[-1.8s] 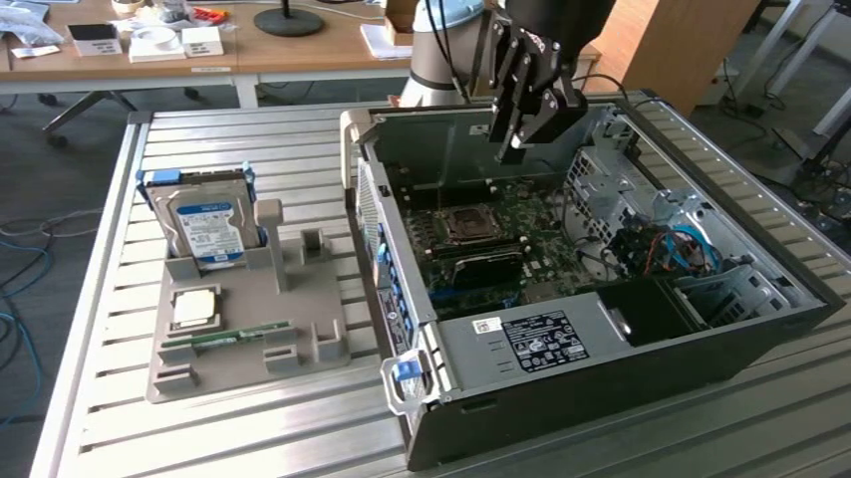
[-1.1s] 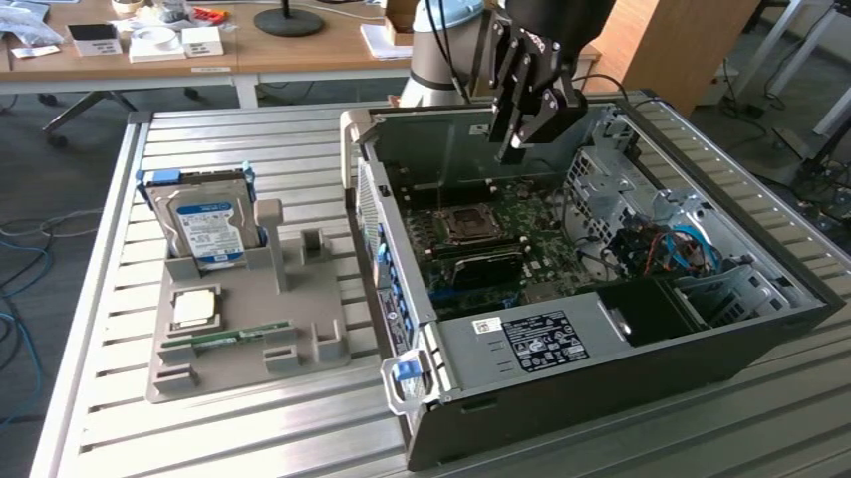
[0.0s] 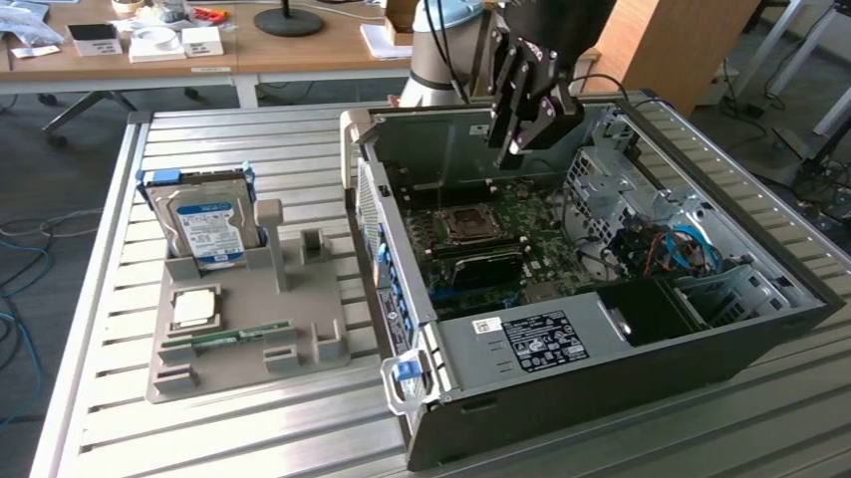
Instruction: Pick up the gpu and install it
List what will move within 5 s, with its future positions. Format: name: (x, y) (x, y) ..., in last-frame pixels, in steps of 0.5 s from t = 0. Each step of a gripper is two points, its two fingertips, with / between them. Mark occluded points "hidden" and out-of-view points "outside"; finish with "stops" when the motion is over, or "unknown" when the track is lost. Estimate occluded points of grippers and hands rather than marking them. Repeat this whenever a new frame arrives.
gripper: (496, 144)/(506, 166) (496, 145)/(506, 166) (494, 152)/(504, 173) (492, 159)/(502, 180) (491, 165)/(501, 186) (491, 165)/(501, 186) (490, 170)/(499, 191) (488, 177)/(498, 198) (487, 183)/(496, 204) stops

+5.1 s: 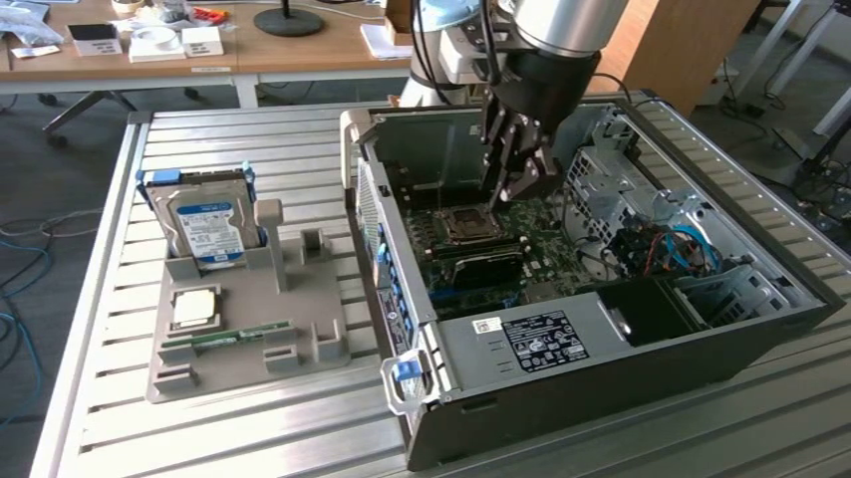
gripper: (490, 187)/(499, 208) (489, 193)/(497, 214) (488, 195)/(497, 216) (489, 195)/(499, 216) (487, 198)/(496, 219) (486, 200)/(496, 221) (485, 204)/(495, 224) (485, 205)/(495, 225) stops

